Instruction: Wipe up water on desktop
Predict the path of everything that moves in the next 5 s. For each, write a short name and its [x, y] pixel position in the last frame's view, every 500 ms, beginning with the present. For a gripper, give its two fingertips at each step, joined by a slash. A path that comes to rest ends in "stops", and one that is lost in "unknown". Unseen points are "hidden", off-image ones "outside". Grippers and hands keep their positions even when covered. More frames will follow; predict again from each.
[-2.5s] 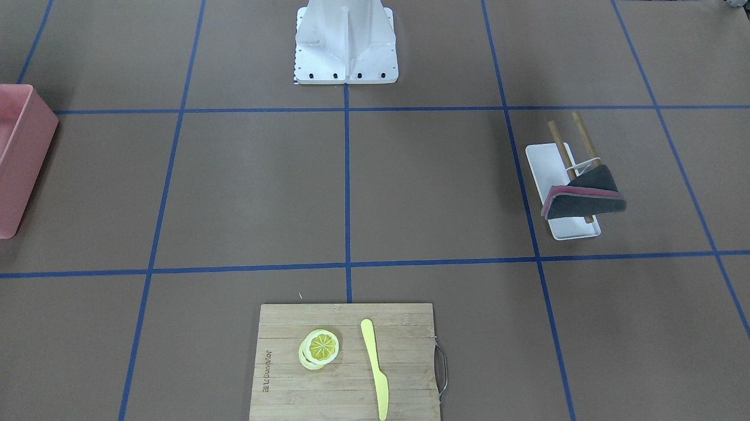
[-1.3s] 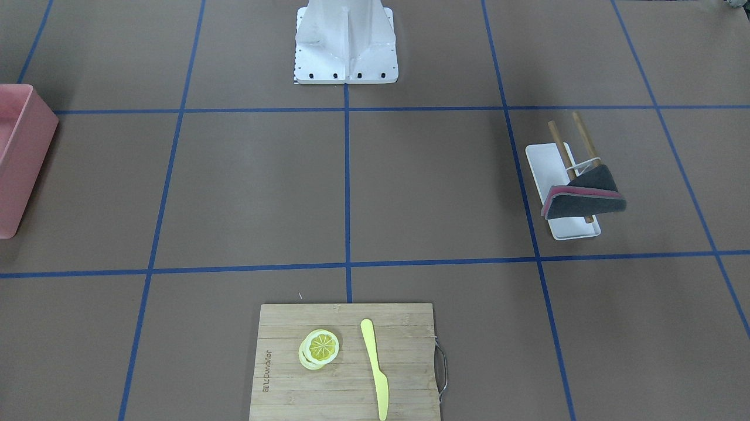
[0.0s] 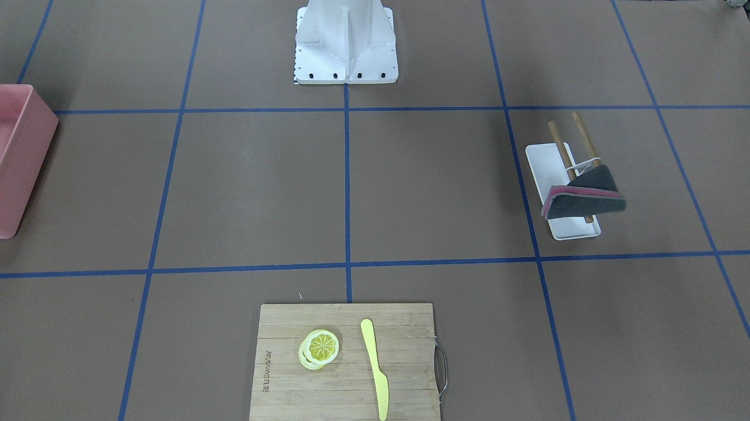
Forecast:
robot's left gripper: outside outside outside [686, 182]/[657, 191] [657, 200]/[629, 212] [638, 200]/[609, 211] [626, 201]/[604, 209] [617, 204]/[607, 208] [609, 201]/[609, 201] [614, 198]/[614, 198] [634, 194]/[619, 200]
robot's right gripper: outside outside outside outside outside outside outside outside outside outside [1, 148]/outside

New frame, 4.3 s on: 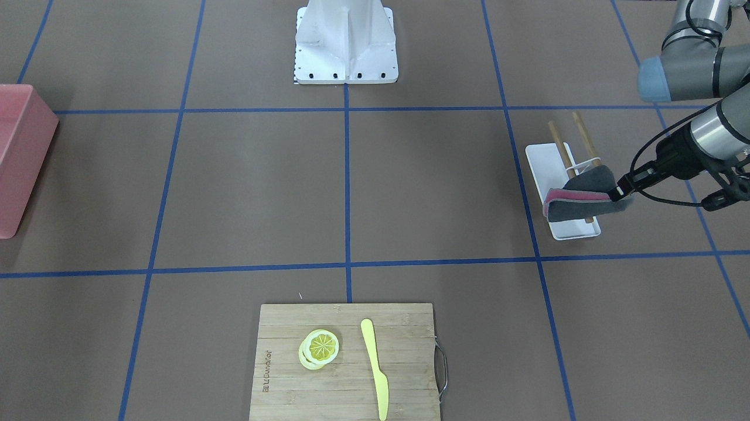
grey and pink cloth: [585, 196] [584, 196] [584, 196] [584, 196] [584, 196] [584, 196] [590, 198] [599, 200] [602, 200] [581, 188] [552, 183]
robot's left gripper: [610, 198]/[610, 198] [627, 196]/[621, 198] [638, 192]/[616, 202] [636, 196]/[615, 206] [626, 203]/[615, 208] [625, 204]/[614, 209] [623, 205]/[614, 208] [619, 206]/[619, 206] [662, 198]/[662, 198] [672, 172]/[671, 172] [579, 174]/[579, 175]
robot's right gripper: outside outside [12, 147]/outside [23, 148]/outside [24, 148]/outside [24, 148]/outside [24, 148]/outside [25, 146]/outside [32, 145]/outside [100, 144]/[53, 180] [213, 140]/[175, 179]

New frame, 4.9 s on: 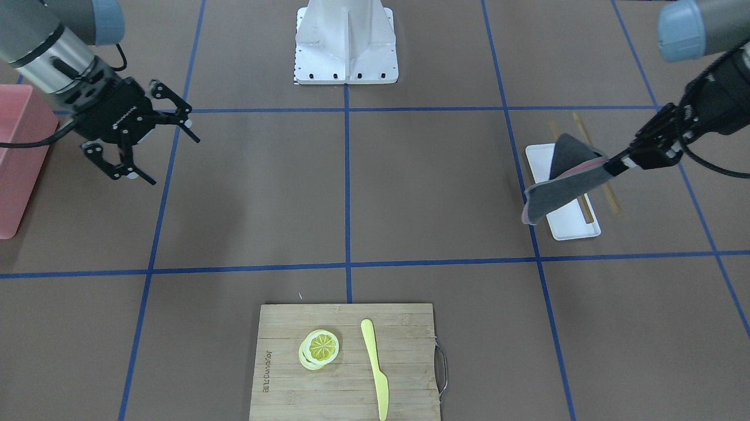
grey and pink cloth: [565, 179] [508, 197] [447, 214] [366, 200] [340, 176] [315, 153] [324, 158] [326, 159] [326, 159] [326, 160] [317, 166]
robot's left gripper: [605, 171]/[605, 172] [521, 191]/[521, 192] [437, 205]/[437, 206] [377, 189]/[376, 190] [336, 152]/[336, 153] [333, 140]/[333, 141] [341, 139]/[341, 140] [341, 139]/[341, 139] [340, 138]/[340, 139] [340, 138]/[340, 138] [345, 138]/[343, 144]
robot's right gripper: [194, 143]/[153, 182] [268, 127]/[235, 165] [302, 117]/[272, 153] [319, 115]/[290, 151] [323, 115]/[293, 151] [322, 119]/[295, 151] [319, 128]/[302, 148] [319, 132]/[307, 145] [319, 130]/[305, 147] [315, 137]/[311, 141] [313, 138]/[312, 139]

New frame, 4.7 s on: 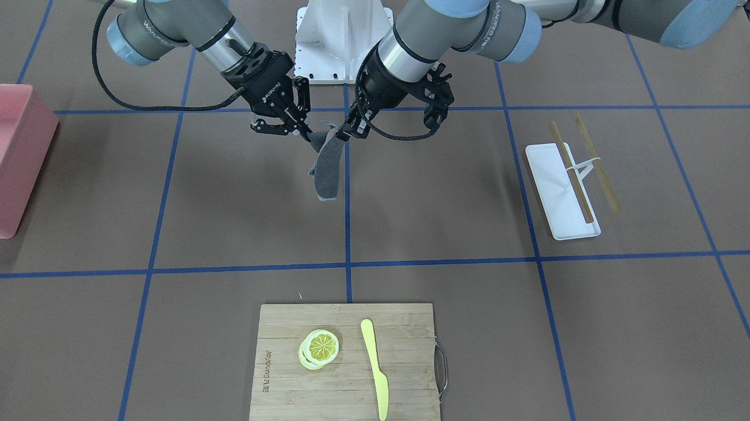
grey and pink cloth: [327, 161] [308, 170] [290, 179] [271, 188] [215, 198] [156, 208] [109, 215] [140, 195] [171, 175] [187, 166] [167, 185]
robot's left gripper: [340, 138]/[340, 139] [360, 138]/[355, 148] [428, 150]/[405, 172] [506, 183]/[476, 197] [563, 191]/[531, 203] [592, 190]/[559, 201] [603, 191]/[571, 204] [608, 195]/[575, 209] stops
robot's right gripper: [313, 138]/[312, 139] [313, 138]/[311, 139] [308, 140]/[307, 141] [270, 157]/[268, 158] [175, 174]/[173, 175] [103, 185]/[101, 186] [101, 200]/[99, 201] [143, 189]/[141, 190] [190, 157]/[189, 158] [217, 125]/[216, 126] [173, 164]/[172, 165]

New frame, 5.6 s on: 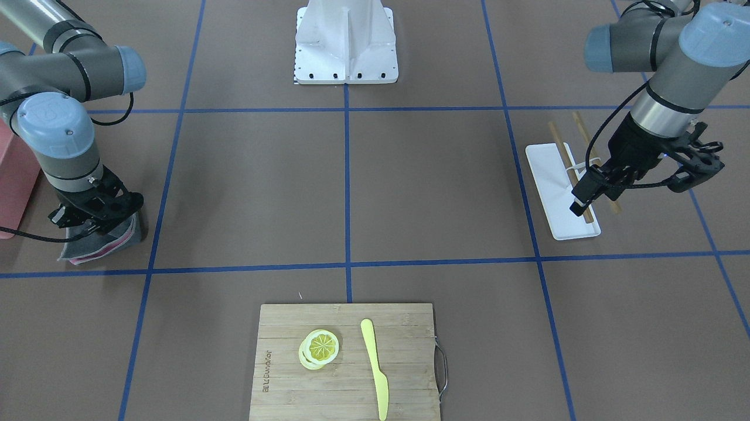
grey and pink cloth: [103, 239] [105, 233] [119, 187] [124, 174] [120, 198] [116, 222] [90, 241] hidden hidden hidden [1, 149]
robot's right gripper: [102, 218]/[100, 219] [113, 213]/[111, 215] [126, 152]/[125, 153] [135, 123]/[134, 125] [153, 156]/[152, 157] [113, 206]/[111, 207] [47, 226]/[45, 227] outside outside outside outside

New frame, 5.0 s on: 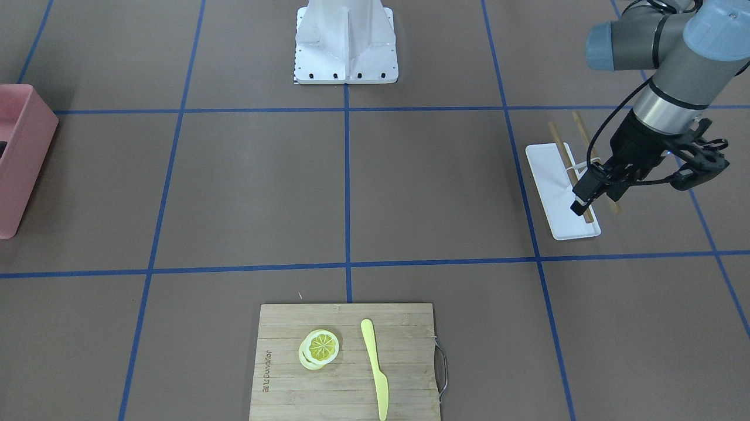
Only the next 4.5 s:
robot's left gripper: [611, 200]/[577, 213] [705, 192]/[660, 196] outside outside outside stops

